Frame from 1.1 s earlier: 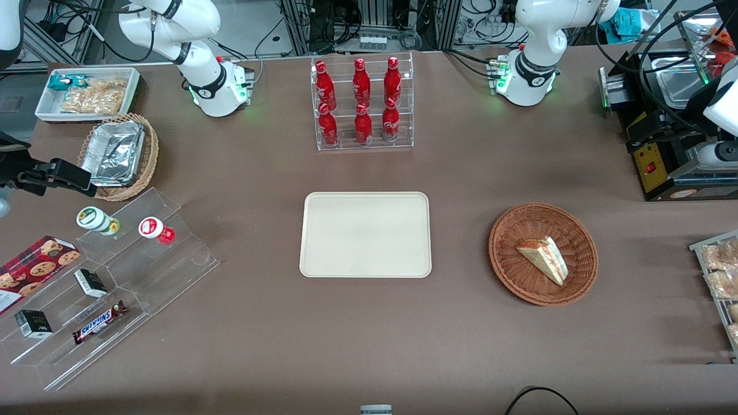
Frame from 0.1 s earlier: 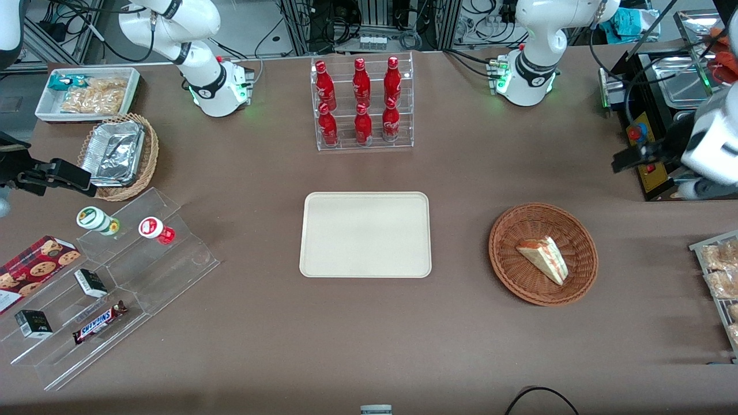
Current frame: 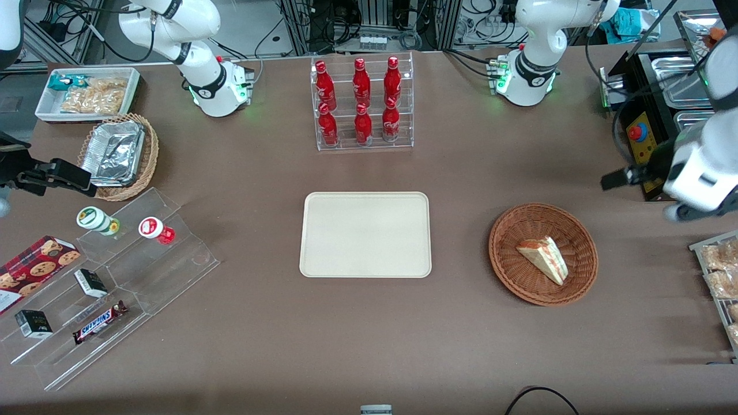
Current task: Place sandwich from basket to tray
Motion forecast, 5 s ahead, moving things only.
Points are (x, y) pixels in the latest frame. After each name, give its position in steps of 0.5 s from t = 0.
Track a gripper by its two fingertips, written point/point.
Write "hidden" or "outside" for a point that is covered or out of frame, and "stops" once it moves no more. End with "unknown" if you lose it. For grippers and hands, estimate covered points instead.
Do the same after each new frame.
triangular sandwich: (544, 258) (544, 258) (544, 258) (544, 258) (531, 257) (471, 249) (400, 237) (375, 232) stops
gripper: (604, 187)/(645, 176) (567, 233)/(596, 215) (547, 261)/(568, 238) (537, 261)/(557, 239) (536, 256)/(544, 248) (467, 237)/(477, 232) (387, 220)/(398, 218) (370, 221)/(379, 221) (366, 224)/(381, 223) (367, 228)/(402, 226) (452, 226)/(490, 222)

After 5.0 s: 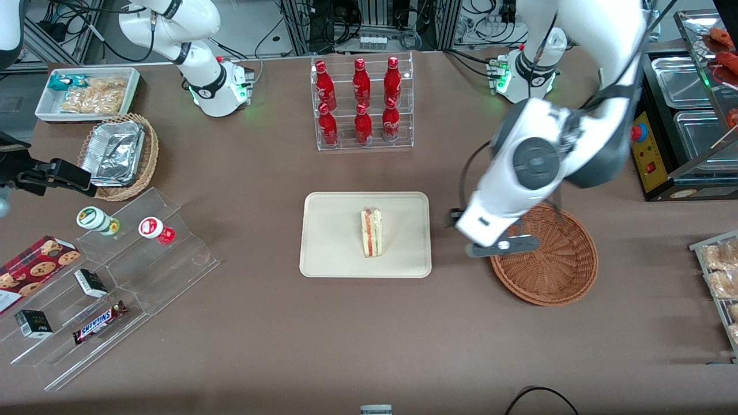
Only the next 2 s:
gripper: (458, 225)/(495, 221) (545, 188)/(586, 184) (590, 174)/(633, 170) (600, 176)/(646, 171) (609, 177)/(655, 172)

